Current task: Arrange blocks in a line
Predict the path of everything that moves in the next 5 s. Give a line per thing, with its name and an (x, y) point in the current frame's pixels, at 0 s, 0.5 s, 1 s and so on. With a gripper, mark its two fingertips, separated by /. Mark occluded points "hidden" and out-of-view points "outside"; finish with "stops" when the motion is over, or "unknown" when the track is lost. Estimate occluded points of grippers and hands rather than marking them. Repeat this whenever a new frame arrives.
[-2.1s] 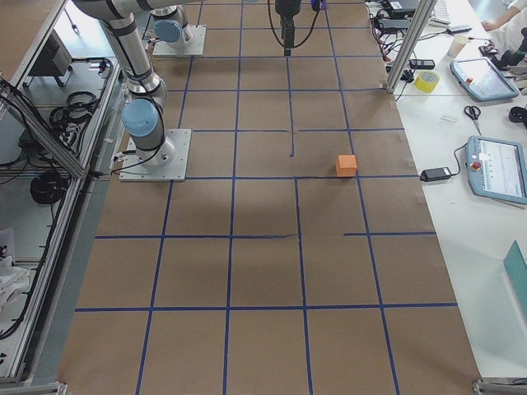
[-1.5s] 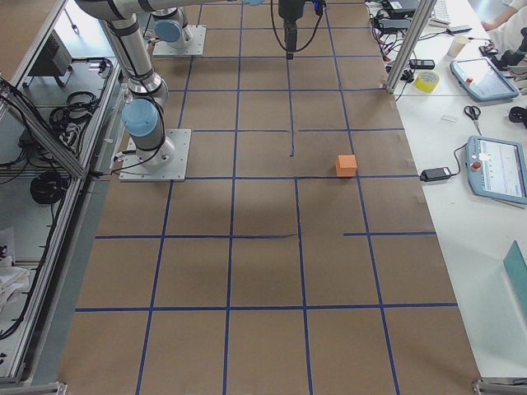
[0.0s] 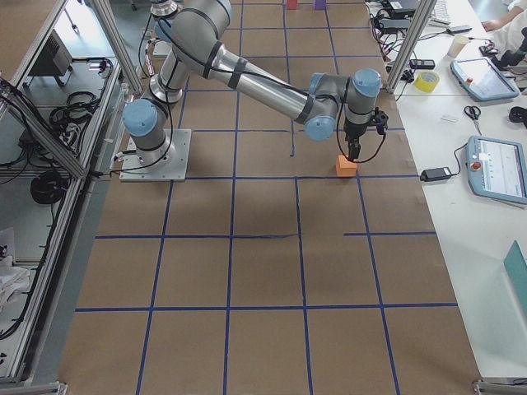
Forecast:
orange block: (346, 165) (346, 164) (347, 162) (347, 152) (343, 114) (329, 85) (324, 78) stops
robot's left gripper: outside outside outside outside outside outside outside outside outside outside (312, 0)/(314, 10)
robot's right gripper: (348, 142)/(350, 161) (346, 154)/(348, 172) (343, 158)/(345, 174) (346, 151)/(347, 162) (341, 110)/(343, 120) (327, 79)/(328, 88) (317, 67)/(317, 74) (320, 73)/(321, 80) (320, 77)/(321, 85) (320, 74)/(321, 84) (325, 66)/(326, 80)

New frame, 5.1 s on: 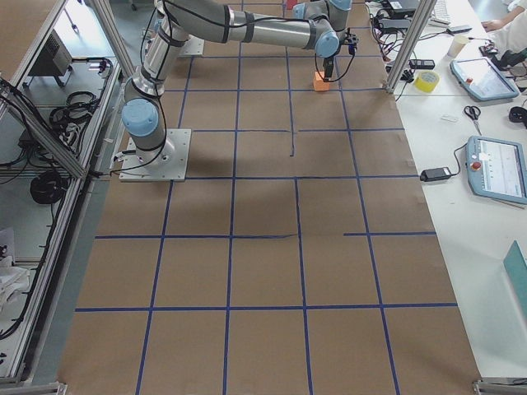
orange block: (321, 81) (321, 81) (321, 81) (321, 81) (321, 81) (323, 74) (324, 69) hidden hidden hidden hidden
robot's left gripper: (313, 4)/(315, 14) (318, 31)/(321, 42) (326, 58)/(331, 69) (322, 71)/(327, 83) (321, 76)/(325, 88) (324, 76)/(325, 84) (328, 49)/(329, 56) (326, 12)/(329, 18) outside outside outside
robot's right gripper: (326, 67)/(326, 82) (320, 67)/(321, 83) (313, 51)/(315, 68) (306, 43)/(310, 59) (304, 45)/(308, 62) (302, 48)/(305, 65) stops

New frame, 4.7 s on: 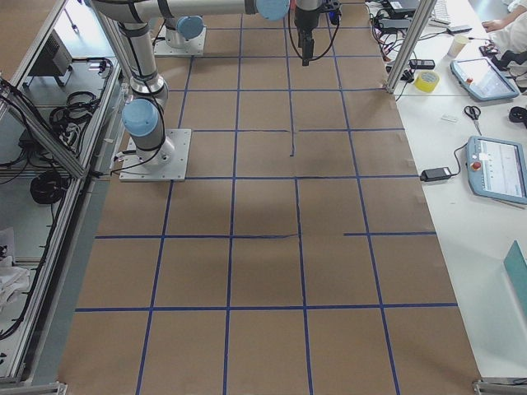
robot's left gripper: outside outside outside outside/(308, 2) (307, 1)/(307, 5) (307, 2)/(307, 7) outside/(307, 6) outside outside outside outside

